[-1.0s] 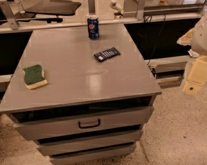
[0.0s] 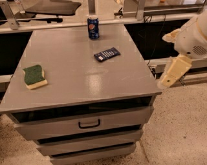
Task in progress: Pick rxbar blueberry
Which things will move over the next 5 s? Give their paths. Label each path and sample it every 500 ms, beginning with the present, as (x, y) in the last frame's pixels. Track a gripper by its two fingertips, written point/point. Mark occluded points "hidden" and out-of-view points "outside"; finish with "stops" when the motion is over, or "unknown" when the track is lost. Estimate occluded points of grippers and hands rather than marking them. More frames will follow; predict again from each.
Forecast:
dark blue rxbar blueberry bar: (107, 54) (107, 54) (107, 54) (107, 54) (107, 54) (106, 55) (106, 54) (108, 52) (109, 50) (109, 37) (108, 34)
robot gripper: (160, 86)/(163, 38) (138, 79)/(144, 39) (122, 72)/(133, 41) (112, 67)/(126, 42) (103, 63)/(119, 42) (100, 59)/(111, 45) (100, 56)/(108, 45) (102, 52)/(108, 44) (105, 48)/(107, 44) (106, 33)/(107, 29) (105, 29)/(106, 24)

